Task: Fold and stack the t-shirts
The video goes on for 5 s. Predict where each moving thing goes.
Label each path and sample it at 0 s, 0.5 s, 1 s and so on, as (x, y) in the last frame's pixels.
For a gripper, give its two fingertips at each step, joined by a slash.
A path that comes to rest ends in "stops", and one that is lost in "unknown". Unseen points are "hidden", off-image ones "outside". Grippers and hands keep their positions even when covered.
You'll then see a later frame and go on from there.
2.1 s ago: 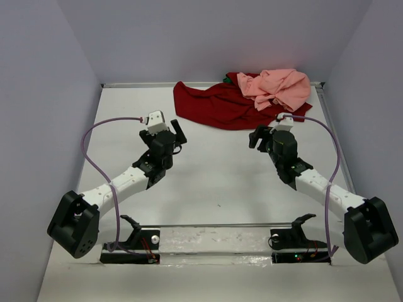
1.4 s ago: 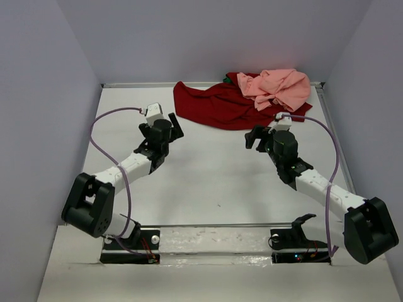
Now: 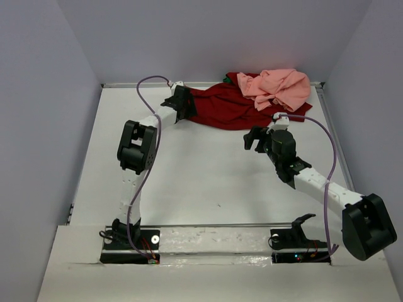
red t-shirt: (234, 106) (234, 106) (233, 107) (233, 110) (233, 113) (234, 116) (237, 119) (239, 121) (239, 122) (240, 120) (205, 128)
pink t-shirt: (277, 89) (277, 89) (277, 89) (276, 89) (275, 90) (279, 90) (286, 89) (294, 88) (306, 82) (303, 95) (307, 99)
green t-shirt: (255, 96) (255, 96) (255, 96) (254, 96) (253, 97) (252, 98) (251, 99) (250, 100) stops
left gripper: (178, 98)/(192, 96) (183, 101)/(186, 100) (180, 104)/(182, 104) (179, 114)/(180, 113) (183, 122)/(185, 122) (184, 130)/(185, 129) (180, 138)/(182, 137) (176, 146)/(178, 145) (176, 148)/(178, 147) (177, 136)/(179, 135) (154, 115)/(156, 113)
right gripper: (246, 148)/(257, 151) (246, 148)/(257, 151) (242, 130)/(253, 133) (240, 107)/(251, 109) (241, 103)/(251, 105) (254, 98)/(262, 100) (277, 86)/(282, 87) (299, 73)/(301, 75) (312, 65)/(314, 67) (298, 59)/(308, 65) (273, 72)/(286, 78)

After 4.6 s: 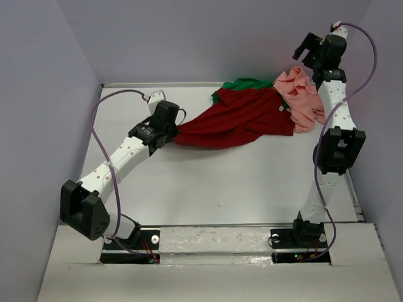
red t-shirt: (241, 120) (196, 131) (163, 143) (154, 151) stops
pink t-shirt: (302, 99) (308, 100) (310, 100) (307, 99) (307, 99) (309, 99) (313, 99) (317, 99) stops
green t-shirt: (249, 101) (247, 102) (246, 103) (246, 103) (246, 103) (253, 100) (267, 99) (275, 101) stops
left gripper: (177, 133)/(179, 131) (148, 110)/(150, 109) (129, 102)/(131, 101) (129, 108)/(131, 108) (133, 107)/(135, 106) (136, 107)/(138, 107) (141, 110)/(143, 109) (144, 111)/(146, 110) (145, 114)/(146, 113) (144, 117)/(146, 116) (144, 118)/(146, 117)
right gripper: (294, 58)/(306, 65) (267, 76)/(280, 82) (241, 93)/(255, 98) (219, 108)/(229, 111) (213, 114)/(216, 115) (243, 107)/(246, 108) (281, 103)/(284, 104) (294, 85)/(302, 89) (245, 97)/(257, 101) (207, 126)/(219, 129) (196, 140)/(207, 142)

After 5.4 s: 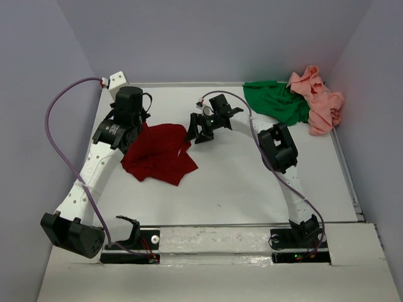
red t-shirt: (156, 153) (156, 153) (164, 149) (211, 125) (196, 157) (201, 170) (201, 135) (207, 124) (213, 133) stops
left gripper: (144, 119)/(146, 118) (143, 120)/(145, 118) (143, 120)/(145, 118) (147, 123)/(149, 121) (145, 129)/(147, 128) (151, 131)/(153, 130) (154, 108)/(156, 106) (151, 130)/(159, 126) (151, 161)/(163, 153) (150, 157)/(162, 149) (150, 158)/(162, 150)
right gripper: (186, 141)/(195, 143) (181, 145)/(183, 146) (195, 123)/(196, 124) (219, 98)/(221, 99) (254, 129)/(256, 131) (247, 174)/(250, 176) (241, 112)/(243, 114) (243, 133)/(249, 135) (240, 166)/(251, 168) (232, 153)/(245, 156) (233, 139)/(246, 141)

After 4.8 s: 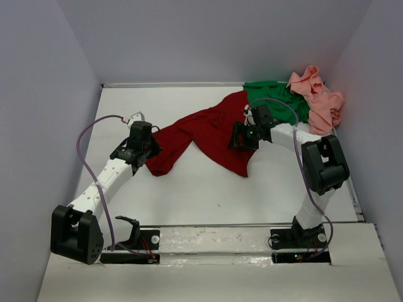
left gripper: (150, 157)/(162, 148) (149, 160)/(161, 152) (149, 161)/(161, 154) (149, 161)/(161, 154) (149, 161)/(161, 154) (149, 162)/(161, 155) (150, 164)/(162, 158) (144, 166)/(155, 159) (146, 167)/(157, 160) (147, 167)/(159, 159) (157, 163)/(160, 160)
right gripper: (229, 148)/(242, 150) (242, 120)/(253, 123) (251, 111)/(260, 114) (251, 116)/(262, 120) (252, 116)/(260, 119) (252, 117)/(255, 118) stops

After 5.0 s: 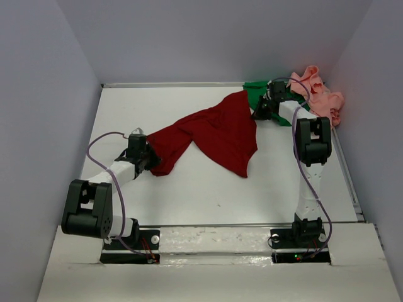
red t-shirt: (213, 133) (217, 135) (218, 137) (217, 143) (208, 149) (209, 137) (213, 111) (203, 138) (202, 151) stops
left gripper: (158, 162)/(160, 160) (151, 147)/(153, 145) (150, 146)/(152, 145) (150, 147)/(152, 146) (150, 147)/(152, 146) (156, 128)/(157, 126) (148, 102)/(150, 100) (149, 134)/(151, 132) (148, 158)/(157, 150) (148, 162)/(159, 152) (149, 162)/(160, 153)
right gripper: (252, 117)/(254, 118) (256, 101)/(258, 103) (263, 101)/(265, 102) (265, 110)/(268, 111) (232, 148)/(234, 150) (236, 111)/(239, 111) (249, 83)/(251, 84) (250, 130)/(252, 132) (244, 167)/(251, 167) (244, 162)/(253, 163) (241, 159)/(251, 161)

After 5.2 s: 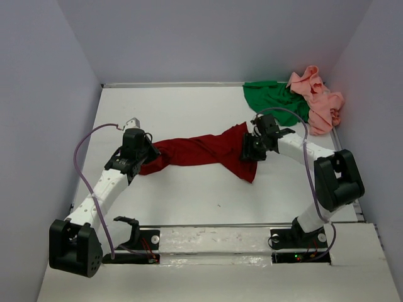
red t-shirt: (203, 152) (201, 149) (198, 143) (198, 143) (198, 143) (198, 143) (198, 143) (198, 143) (198, 144) (198, 146) (200, 148)
left gripper: (149, 162)/(161, 154) (151, 160)/(160, 154) (157, 155)/(159, 154) (157, 157)/(160, 155) stops
right gripper: (240, 159)/(250, 160) (235, 154)/(245, 155) (230, 142)/(239, 143) (228, 138)/(238, 137) (226, 135)/(238, 130) (223, 126)/(234, 122) (219, 131)/(230, 128) (219, 135)/(227, 133) (221, 139)/(223, 138) (213, 152)/(219, 148) (204, 166)/(215, 158)

